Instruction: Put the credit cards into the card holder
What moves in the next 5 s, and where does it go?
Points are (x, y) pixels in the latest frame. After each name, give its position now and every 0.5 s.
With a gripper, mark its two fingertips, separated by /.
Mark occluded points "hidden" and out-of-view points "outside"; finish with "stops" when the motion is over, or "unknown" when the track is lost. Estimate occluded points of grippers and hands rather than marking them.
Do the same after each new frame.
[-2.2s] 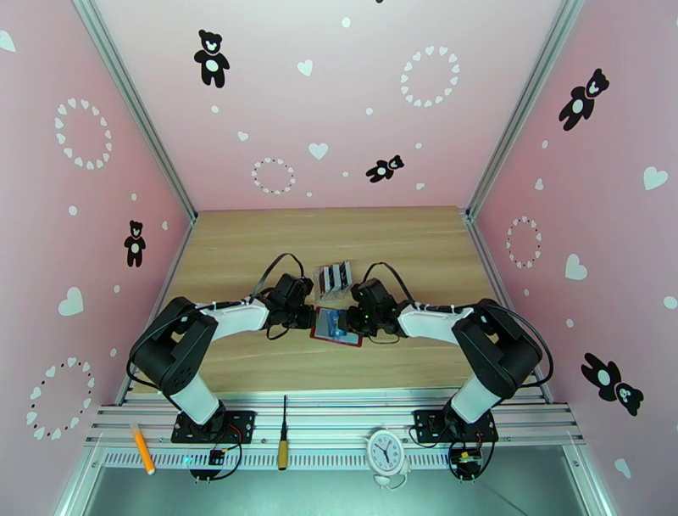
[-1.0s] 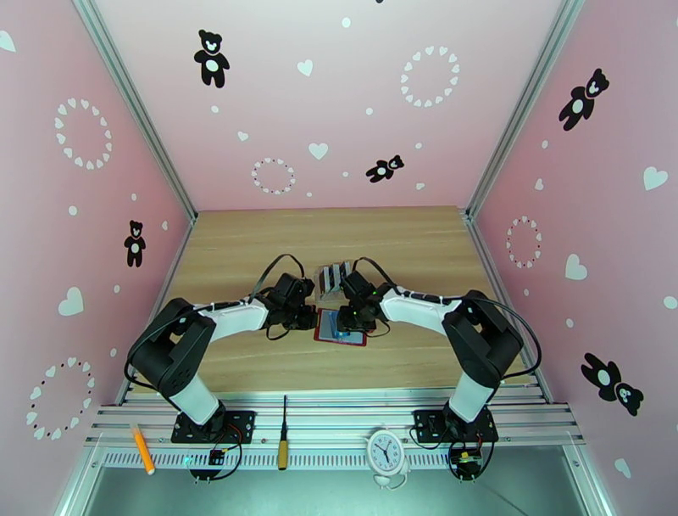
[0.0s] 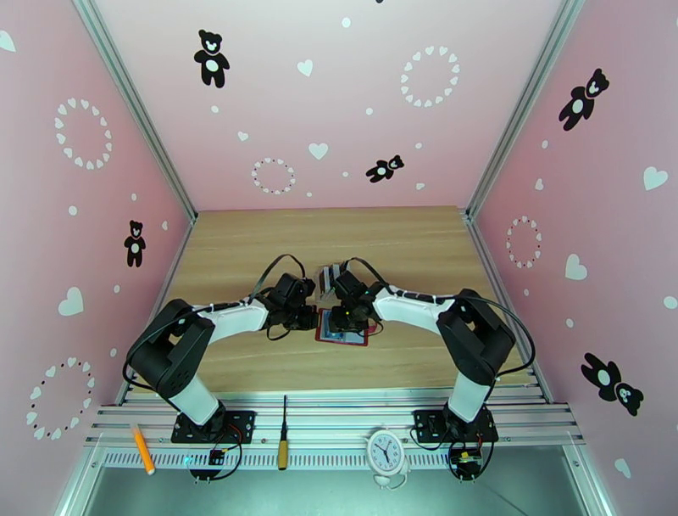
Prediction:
right gripper: (334, 321)/(334, 325) (330, 321)/(330, 325) (327, 321)/(327, 325) (328, 320)/(329, 324) (331, 317)/(334, 321) (337, 310)/(341, 315) (344, 303)/(348, 308) (349, 303)/(354, 307) (351, 313)/(358, 316) (354, 323)/(362, 325) (355, 320)/(363, 323)

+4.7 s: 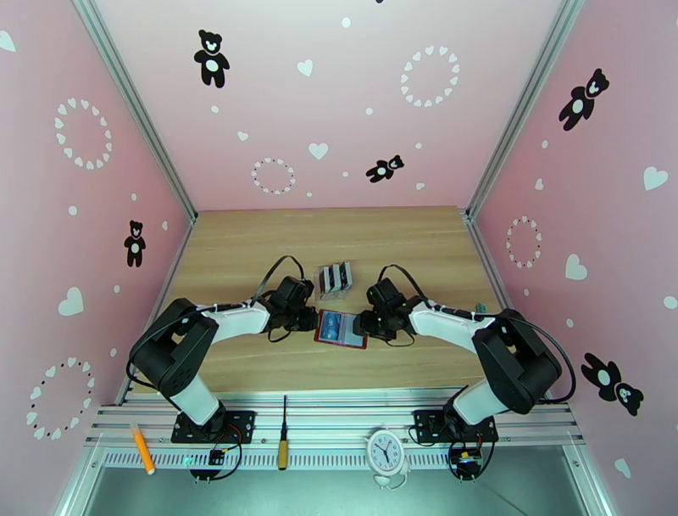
left gripper: (318, 316)/(318, 322) (318, 316)/(318, 322) (319, 316)/(319, 322) (319, 317)/(319, 322) (320, 317)/(320, 322) (320, 317)/(320, 323) (315, 319)/(315, 324) (300, 315)/(300, 321) stops
right gripper: (354, 323)/(362, 325) (356, 319)/(363, 321) (358, 315)/(363, 318) (356, 312)/(360, 315) (341, 310)/(345, 313) (328, 308)/(332, 311) (318, 308)/(322, 311) (309, 311)/(314, 314) (305, 312)/(309, 315) (311, 310)/(316, 313) (318, 308)/(323, 311)

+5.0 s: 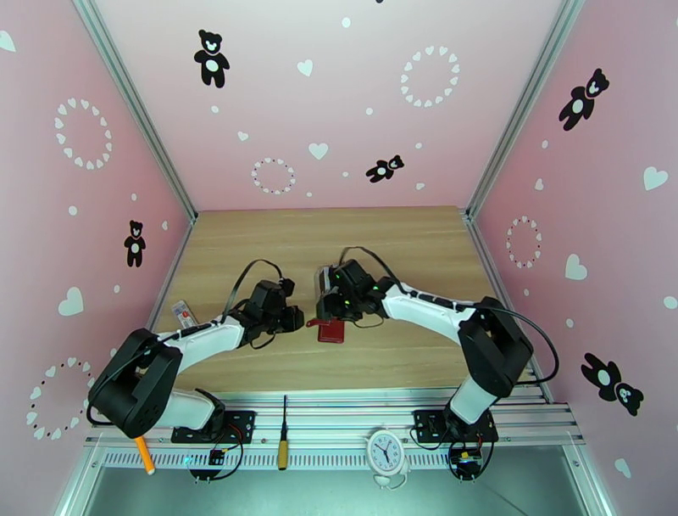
red card holder: (332, 325) (332, 325) (332, 325) (331, 324) (331, 324) (331, 323) (335, 323) (342, 323) (350, 324) (344, 326) (339, 328)
left gripper: (303, 315)/(303, 321) (318, 314)/(318, 320) (320, 314)/(320, 320) (317, 317)/(317, 323) (318, 317)/(318, 322) (318, 316)/(318, 321) (311, 315)/(311, 320) (300, 313)/(300, 319) (288, 312)/(288, 317) stops
right gripper: (318, 308)/(323, 311) (336, 319)/(345, 321) (335, 316)/(345, 320) (333, 316)/(343, 319) (331, 316)/(341, 319) (330, 318)/(338, 320) (333, 321)/(341, 322) (340, 324)/(347, 324) (346, 328)/(354, 326) (338, 334)/(346, 332) (329, 341)/(339, 339)

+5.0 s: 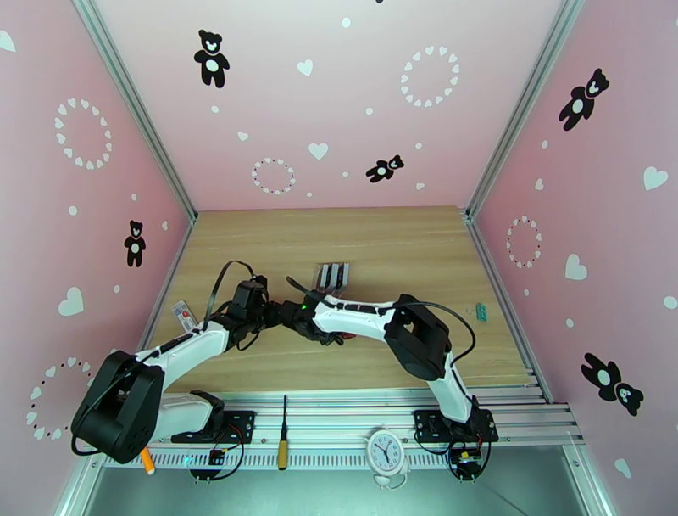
left gripper: (283, 311)/(283, 316) (282, 311)/(282, 316) (292, 312)/(292, 317) (304, 314)/(304, 319) (316, 316)/(316, 321) (322, 314)/(322, 320) (321, 314)/(321, 320) (321, 314)/(321, 320) (322, 315)/(322, 320) (323, 319)/(323, 324) (326, 324)/(326, 329)
right gripper: (329, 341)/(339, 339) (321, 341)/(334, 338) (319, 334)/(333, 329) (331, 323)/(341, 322) (344, 311)/(350, 315) (346, 307)/(352, 312) (349, 308)/(352, 312) (351, 310)/(353, 313) (351, 313)/(354, 317) (348, 316)/(350, 320) (343, 320)/(344, 324)

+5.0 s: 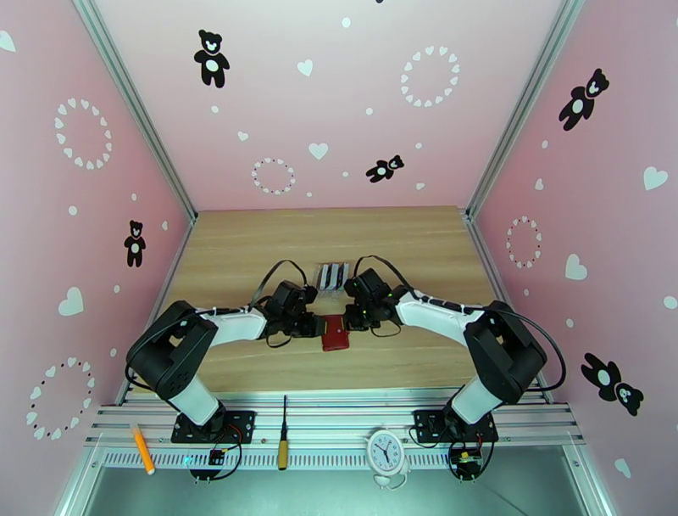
right gripper: (343, 320)/(344, 324) (339, 323)/(340, 327) (337, 323)/(338, 327) (336, 324)/(337, 328) (335, 324)/(336, 328) (332, 324)/(333, 328) (332, 324)/(333, 328) (331, 325)/(332, 329) (329, 326)/(330, 330) stops

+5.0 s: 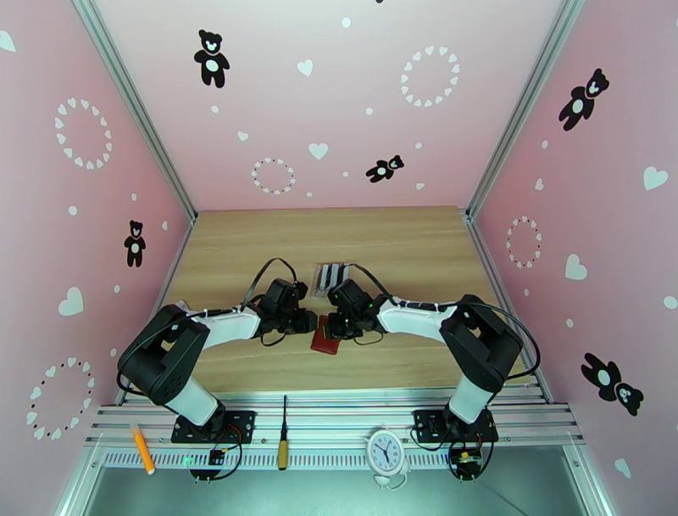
left gripper: (317, 320)/(317, 325) (315, 314)/(315, 320) (308, 301)/(309, 306) (289, 279)/(291, 284) (271, 271)/(273, 275) (243, 277)/(246, 279) (244, 276)/(248, 278) stops
right gripper: (324, 328)/(325, 332) (318, 316)/(319, 321) (356, 285)/(356, 290) (393, 269)/(394, 274) (412, 274)/(413, 278) (412, 277)/(413, 281) (414, 276)/(416, 280) (415, 276)/(417, 279) (411, 280)/(413, 283) stops

